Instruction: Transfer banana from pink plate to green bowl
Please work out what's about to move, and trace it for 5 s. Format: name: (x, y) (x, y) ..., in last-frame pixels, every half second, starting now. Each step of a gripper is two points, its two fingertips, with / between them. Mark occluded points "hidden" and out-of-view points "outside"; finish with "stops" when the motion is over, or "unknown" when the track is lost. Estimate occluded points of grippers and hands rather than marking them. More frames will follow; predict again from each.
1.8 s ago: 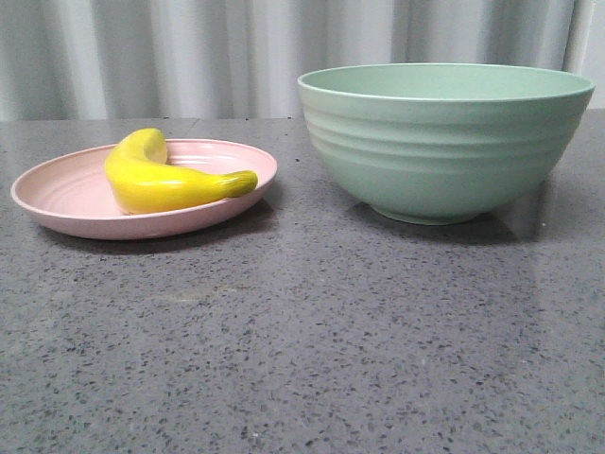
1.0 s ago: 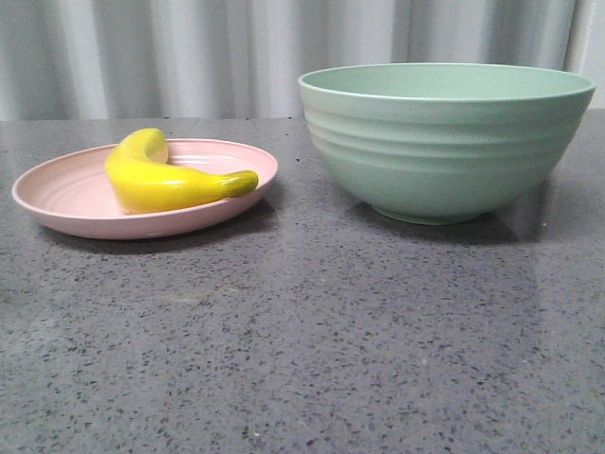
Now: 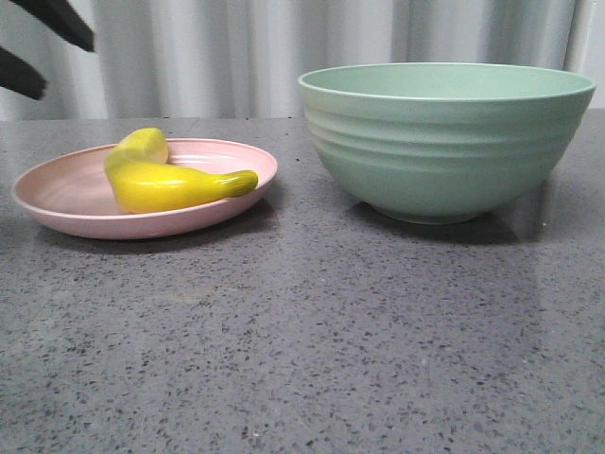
yellow banana: (166, 179) (166, 179) (166, 179) (166, 179) (166, 170) (167, 129) (167, 87) (174, 64) (189, 70) (205, 75) (189, 43)
left gripper: (42, 93)/(92, 46) (58, 119)/(118, 83) (69, 148)/(138, 111) (79, 178)/(156, 137) (89, 192)/(170, 151) (99, 146)/(169, 114) (109, 99)/(168, 78) (122, 74)/(168, 58) (137, 81)/(170, 63) (153, 88)/(172, 68) (161, 43)/(180, 26)

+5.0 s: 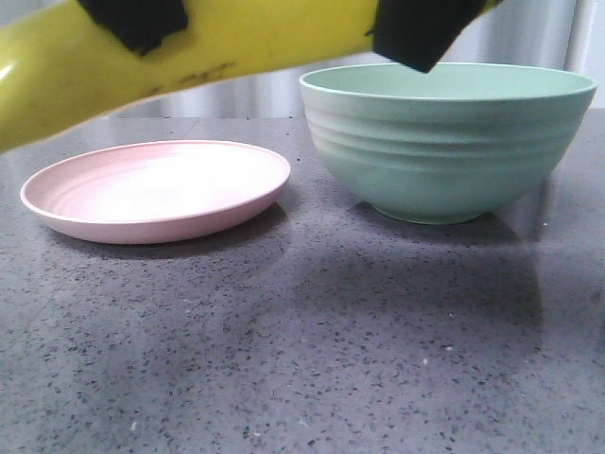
yellow banana: (189, 43) (185, 38) (202, 28) (227, 15) (275, 19) (372, 61) (469, 104) (485, 117) stops
right gripper: (404, 62)/(393, 26) (404, 59)/(393, 24) outside outside outside outside (565, 32)/(562, 27) (571, 10)/(563, 2) outside outside outside

